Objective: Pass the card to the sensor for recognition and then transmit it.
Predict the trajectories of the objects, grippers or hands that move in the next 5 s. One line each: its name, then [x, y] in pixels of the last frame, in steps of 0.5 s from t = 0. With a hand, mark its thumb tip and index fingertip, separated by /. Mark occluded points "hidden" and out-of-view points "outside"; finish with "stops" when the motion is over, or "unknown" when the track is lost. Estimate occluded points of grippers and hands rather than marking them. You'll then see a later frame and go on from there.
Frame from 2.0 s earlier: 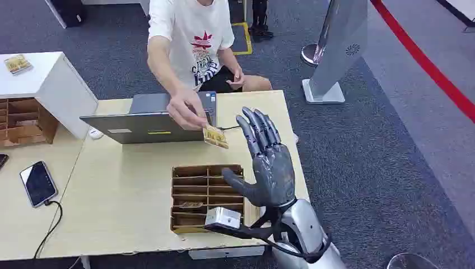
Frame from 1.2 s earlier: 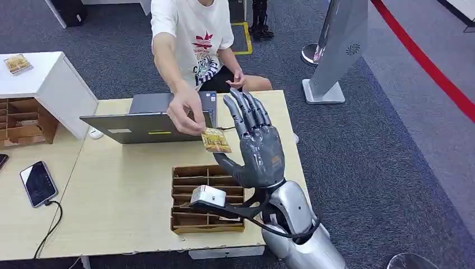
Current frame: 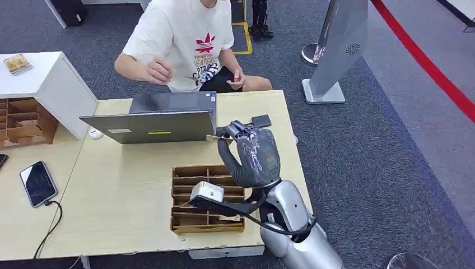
yellow printed card: [220, 138] [216, 163] [232, 176] [247, 190] [261, 200] [267, 197] [270, 196] stops
robot hand: [221, 141]/[219, 133] [232, 158]/[231, 150] [246, 173]/[244, 165] [259, 187]/[257, 179] [270, 198]/[269, 190] [275, 193]/[274, 187] [278, 190]/[278, 184] stops
human hand on the left: [171, 71]/[170, 77] [114, 105]/[108, 107] [112, 106]/[106, 109] [110, 108]/[103, 110] stops

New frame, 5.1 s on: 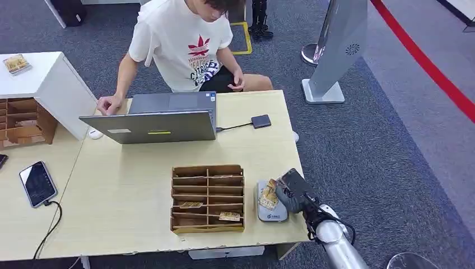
yellow printed card: [269, 194] [269, 194] [269, 194] [269, 194] [269, 193] [269, 193] [269, 193] [269, 191] [271, 184] [275, 166] [267, 156]
robot hand: [278, 187]/[278, 181] [277, 187]/[278, 181] [277, 187]/[278, 181] [277, 187]/[278, 181] [277, 187]/[278, 181] [277, 186]/[278, 180] [277, 185]/[278, 179] [278, 184]/[279, 178] [280, 178]/[281, 172] [285, 162]/[286, 155] [278, 155]/[277, 146]
human hand on the left: [110, 111]/[103, 113] [110, 111]/[103, 113] [110, 111]/[103, 113] [110, 111]/[103, 113] [110, 111]/[103, 112] [110, 111]/[103, 112] [110, 111]/[103, 112] [109, 111]/[103, 112] [109, 110]/[102, 112] [120, 93]/[115, 97] [163, 75]/[159, 82]

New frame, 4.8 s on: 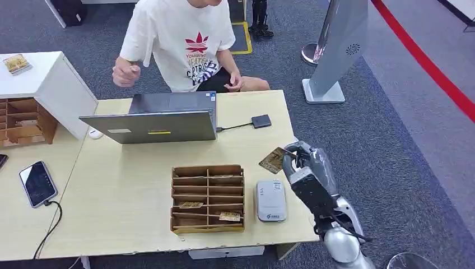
yellow printed card: [276, 160] [255, 151] [233, 133] [212, 116] [205, 97] [217, 74] [226, 83] [236, 85] [234, 82] [230, 86] [228, 87]
robot hand: [287, 158]/[287, 149] [263, 150]/[262, 142] [240, 134]/[238, 126] [216, 118]/[215, 109] [191, 130]/[188, 105] [163, 183]/[156, 117] [172, 208]/[165, 134] [178, 211]/[176, 162] [191, 202]/[185, 167] [199, 198]/[191, 162] [213, 187]/[209, 166]
human hand on the left: [137, 69]/[134, 77] [200, 83]/[196, 90] [196, 90]/[194, 98] [192, 96]/[192, 107] [196, 93]/[195, 102] [212, 74]/[207, 77] [224, 82]/[220, 85] [232, 85]/[227, 89] [232, 81]/[228, 85] [227, 83]/[223, 88] [225, 84]/[221, 88]
human hand on the right: [232, 83]/[227, 87] [235, 80]/[230, 83] [236, 79]/[232, 83] [238, 78]/[233, 83] [236, 78]/[232, 84] [231, 77]/[227, 86] [235, 81]/[232, 87] [240, 82]/[239, 87] [240, 80]/[239, 86] [236, 83]/[234, 89] [233, 84]/[233, 90]

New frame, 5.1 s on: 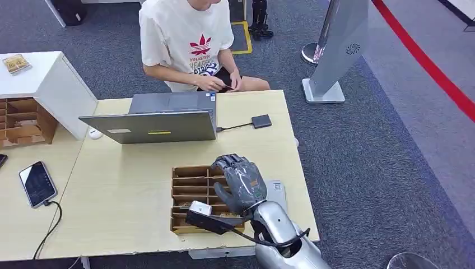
yellow printed card: [227, 87] [227, 85] [228, 84] [228, 84] [227, 85] [227, 86] [227, 86] [228, 86] [230, 86] [233, 82] [234, 80]
yellow printed card: [223, 177] [223, 177] [223, 177] [223, 178] [223, 180] [223, 179] [224, 166] [235, 169] [248, 175] [245, 180] [234, 162]
robot hand: [216, 185]/[212, 166] [217, 186]/[214, 167] [218, 186]/[215, 167] [219, 186]/[216, 170] [219, 185]/[217, 174] [220, 181]/[218, 174] [220, 166]/[219, 159] [237, 168]/[235, 161] [258, 174]/[256, 166] [256, 177]/[254, 170] [242, 157]/[241, 150]
human hand on the left: [224, 85]/[220, 88] [226, 83]/[223, 88] [228, 82]/[225, 88] [229, 81]/[226, 88] [228, 81]/[226, 89] [228, 80]/[226, 90] [227, 80]/[224, 91] [225, 77]/[224, 88] [224, 73]/[224, 85] [216, 67]/[215, 77] [209, 79]/[204, 91]
human hand on the right: [233, 85]/[232, 90] [234, 83]/[232, 89] [235, 82]/[232, 88] [235, 81]/[233, 88] [236, 80]/[233, 88] [236, 80]/[234, 88] [235, 80]/[234, 88] [236, 81]/[235, 89] [236, 81]/[236, 89] [238, 79]/[234, 88] [239, 77]/[232, 87]

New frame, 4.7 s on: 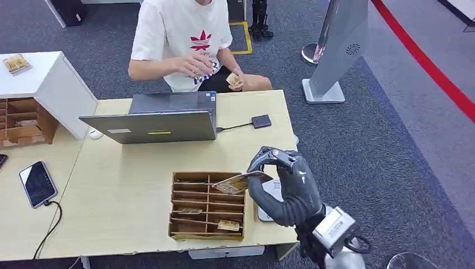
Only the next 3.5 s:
yellow printed card: [242, 182] [229, 149] [217, 124] [198, 116] [186, 95] [209, 75] [225, 85] [230, 82]
robot hand: [253, 178]/[251, 172] [235, 143]/[234, 135] [220, 117]/[219, 110] [200, 118]/[198, 103] [177, 166]/[156, 131] [186, 239]/[148, 202] [207, 268]/[187, 247] [212, 268]/[190, 253]
human hand on the left: [212, 65]/[210, 73] [208, 88]/[199, 104] [207, 109]/[199, 124] [194, 114]/[193, 123] [182, 92]/[179, 101] [209, 75]/[204, 80] [225, 83]/[221, 88] [226, 81]/[223, 86]

